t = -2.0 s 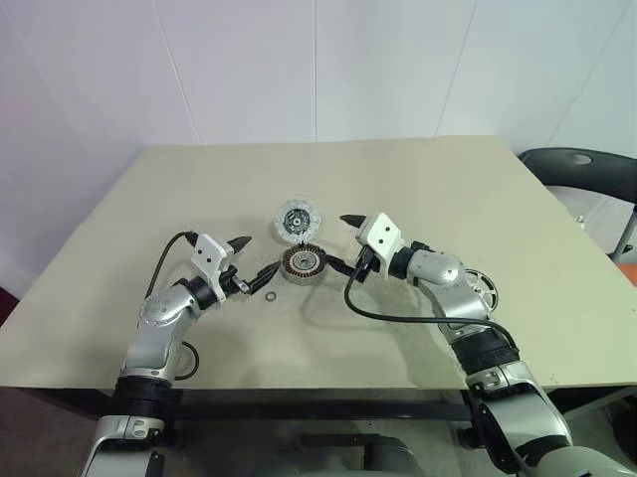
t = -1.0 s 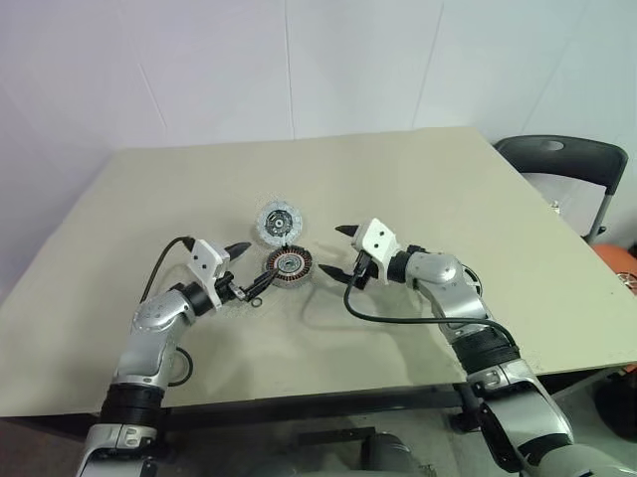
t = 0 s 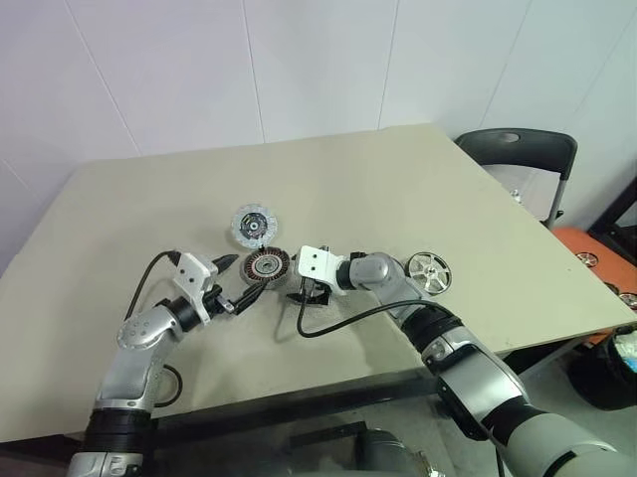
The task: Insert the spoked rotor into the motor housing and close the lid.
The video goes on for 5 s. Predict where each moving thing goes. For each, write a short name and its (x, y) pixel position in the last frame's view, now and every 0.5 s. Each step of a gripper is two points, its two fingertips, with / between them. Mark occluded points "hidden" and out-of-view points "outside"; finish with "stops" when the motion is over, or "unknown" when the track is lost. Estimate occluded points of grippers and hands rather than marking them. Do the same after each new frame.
motor housing with copper coils: (267, 267) (265, 268) (262, 268) (267, 266) (285, 268) (314, 278) (324, 286) (324, 290) stops
round grey motor lid: (254, 226) (252, 226) (249, 227) (265, 222) (293, 221) (320, 229) (332, 236) (335, 241) stops
left gripper: (239, 255)/(268, 281) (230, 257)/(260, 282) (230, 258)/(259, 283) (230, 257)/(259, 281) (229, 258)/(258, 282) (228, 263)/(258, 288) (217, 273)/(245, 298) (217, 274)/(245, 298) (214, 289)/(242, 310) (219, 291)/(246, 313) (223, 289)/(250, 312)
right gripper: (292, 258)/(286, 295) (278, 248)/(269, 282) (269, 266)/(264, 292) (270, 269)/(268, 290) (288, 270)/(284, 292) (320, 280)/(312, 299) (331, 287)/(321, 308) (323, 285)/(321, 312) (330, 250)/(332, 277) (337, 246)/(336, 272) (342, 241)/(337, 269)

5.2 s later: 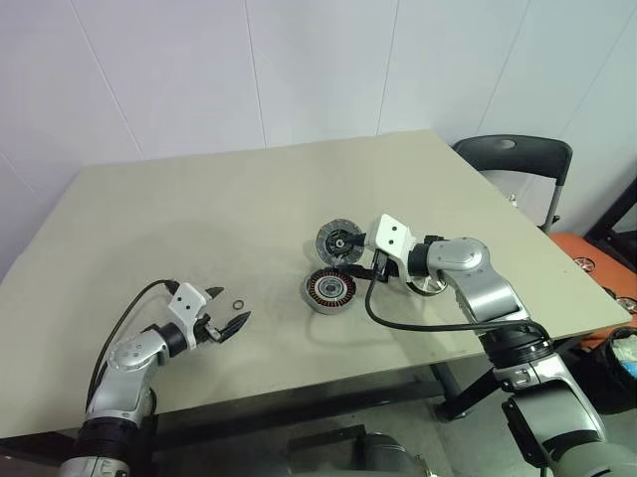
small metal ring: (238, 304) hidden hidden hidden hidden (237, 305) (237, 305) (235, 305) (253, 290) (280, 266) (308, 274)
left gripper: (224, 288)/(251, 311) (232, 289)/(251, 306) (241, 290)/(252, 299) (255, 285)/(259, 287) (242, 286)/(258, 299) (232, 286)/(256, 309) (231, 286)/(255, 307) (238, 291)/(253, 307) (254, 282)/(264, 292) (281, 261)/(287, 269) (309, 266)/(315, 276)
right gripper: (343, 240)/(337, 267) (344, 240)/(337, 268) (345, 241)/(337, 269) (350, 249)/(343, 278) (356, 255)/(349, 283) (361, 259)/(354, 286) (359, 256)/(352, 283) (359, 255)/(352, 281) (361, 250)/(353, 276) (369, 251)/(361, 276) (375, 269)/(368, 293)

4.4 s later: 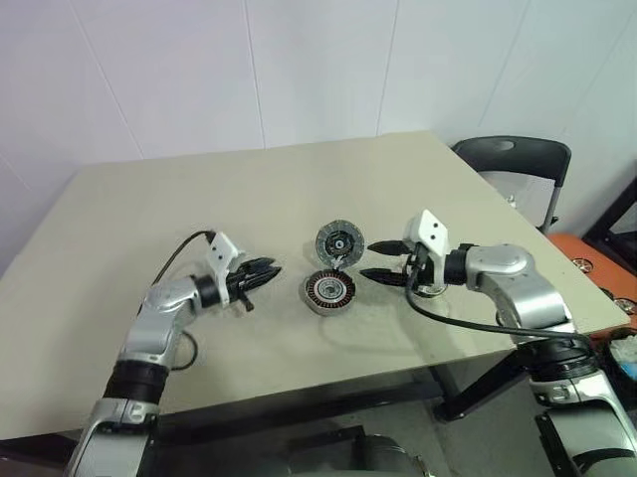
small metal ring: (275, 264) (303, 272) (331, 280) (336, 285) stops
left gripper: (276, 259)/(282, 267) (304, 265)/(309, 275) (332, 271)/(337, 282) (337, 277)/(341, 287) (336, 279)/(340, 288) (336, 273)/(343, 297) (334, 267)/(342, 300) (332, 265)/(339, 296) (333, 265)/(339, 297) (334, 266)/(340, 296) (337, 274)/(342, 293)
right gripper: (367, 247)/(359, 272) (374, 266)/(367, 290) (380, 284)/(374, 308) (381, 288)/(375, 312) (382, 288)/(376, 312) (383, 289)/(376, 312) (381, 289)/(374, 312) (378, 288)/(371, 311) (377, 282)/(369, 305) (374, 274)/(366, 297) (374, 271)/(366, 295)

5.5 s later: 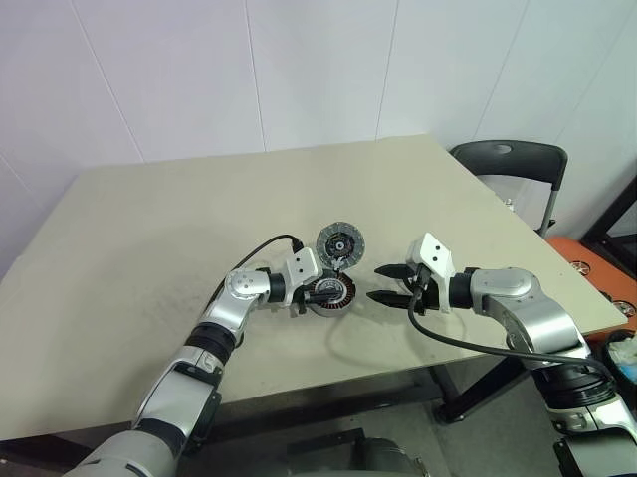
left gripper: (336, 275)/(341, 293) (335, 271)/(341, 286) (334, 266)/(340, 277) (331, 265)/(337, 272) (333, 279)/(337, 283) (341, 287)/(344, 290) (337, 288)/(340, 291) (306, 286)/(309, 289) (290, 281)/(293, 284) (314, 283)/(317, 286) (338, 284)/(341, 287)
right gripper: (374, 270)/(366, 294) (373, 270)/(365, 293) (372, 269)/(364, 292) (371, 269)/(363, 292) (370, 269)/(362, 292) (369, 269)/(361, 292) (375, 272)/(367, 295) (395, 280)/(385, 300) (408, 283)/(396, 300) (399, 280)/(387, 298) (389, 277)/(378, 295)

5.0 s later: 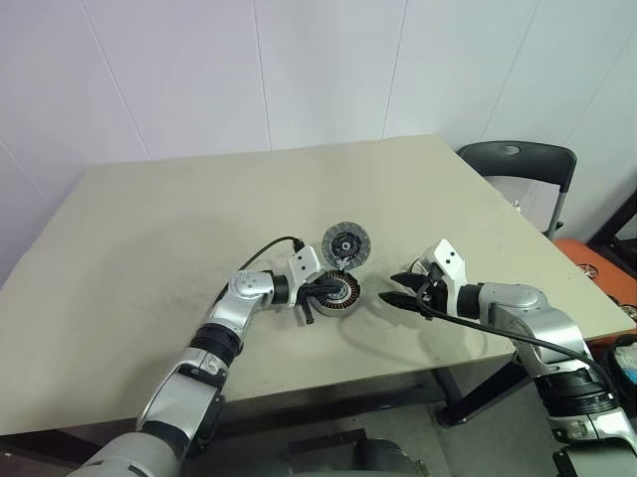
round grey motor lid: (346, 245) (346, 246) (345, 246) (344, 247) (345, 246) (346, 246) (346, 246) (345, 246) (345, 246) (344, 246) (332, 247)
spoked rotor: (430, 278) (430, 278) (430, 278) (429, 280) (429, 279) (429, 278) (429, 278) (429, 278) (429, 278) (428, 278) (410, 272)
left gripper: (338, 284)/(341, 287) (336, 286)/(339, 289) (336, 286)/(338, 289) (331, 282)/(333, 285) (341, 274)/(343, 278) (342, 280)/(345, 284) (335, 280)/(338, 284) (331, 267)/(336, 272) (296, 271)/(299, 274) stops
right gripper: (389, 277)/(378, 295) (387, 272)/(376, 291) (386, 269)/(375, 288) (385, 268)/(373, 287) (385, 270)/(373, 288) (384, 270)/(372, 289) (383, 270)/(372, 289) (383, 271)/(372, 289) (438, 281)/(436, 285) (446, 294)/(447, 297) (420, 280)/(422, 284)

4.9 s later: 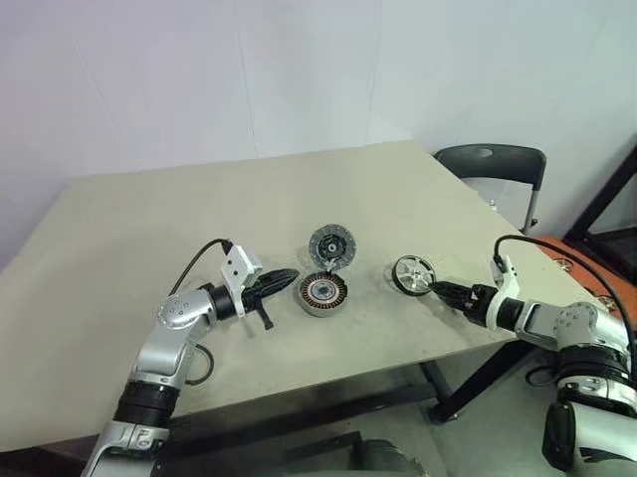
spoked rotor: (414, 275) (392, 257) (391, 237) (376, 231) (322, 265) (320, 268) (314, 269) (314, 275) (316, 278) stops
left gripper: (297, 270)/(300, 273) (279, 269)/(282, 272) (278, 270)/(281, 273) (272, 278)/(276, 281) (277, 283)/(280, 287) (277, 286)/(280, 289) stops
right gripper: (429, 285)/(431, 289) (382, 257)/(384, 262) (382, 241)/(384, 245) (374, 241)/(376, 249) (319, 274)/(321, 279) (314, 274)/(316, 278) (310, 273)/(312, 278) (310, 278)/(312, 283) (311, 281)/(313, 285) (312, 280)/(314, 285) (321, 278)/(324, 287)

